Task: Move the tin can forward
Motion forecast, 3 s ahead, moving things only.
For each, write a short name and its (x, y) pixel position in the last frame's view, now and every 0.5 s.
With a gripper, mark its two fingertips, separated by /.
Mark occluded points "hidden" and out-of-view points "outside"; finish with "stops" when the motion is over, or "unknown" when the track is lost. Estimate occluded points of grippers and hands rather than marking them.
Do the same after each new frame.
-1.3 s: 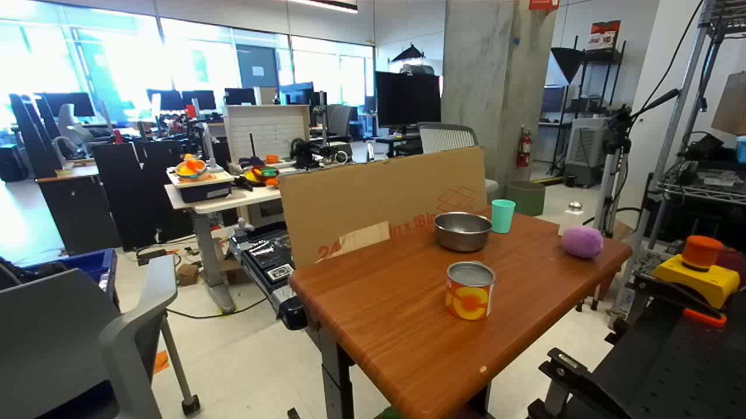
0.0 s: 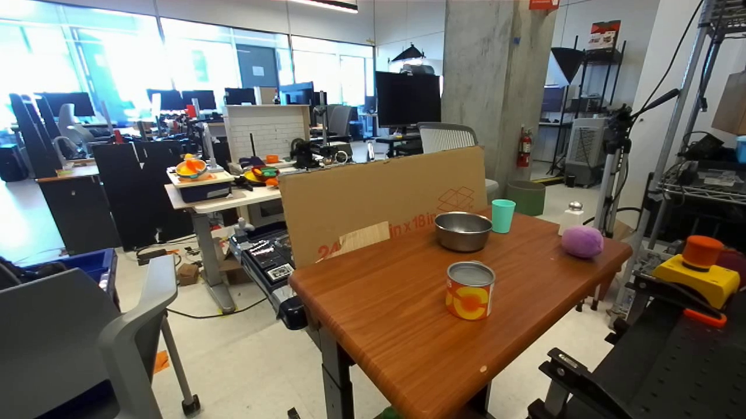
orange-labeled tin can: (470, 291) (470, 291) (470, 291) (470, 291) (458, 281) (437, 263) (424, 253)
black robot gripper: outside (730, 253)/(745, 235) (669, 314)/(701, 286) (578, 339)/(619, 309) (513, 327)/(557, 301) (477, 298)/(522, 277) (455, 280)/(501, 263)

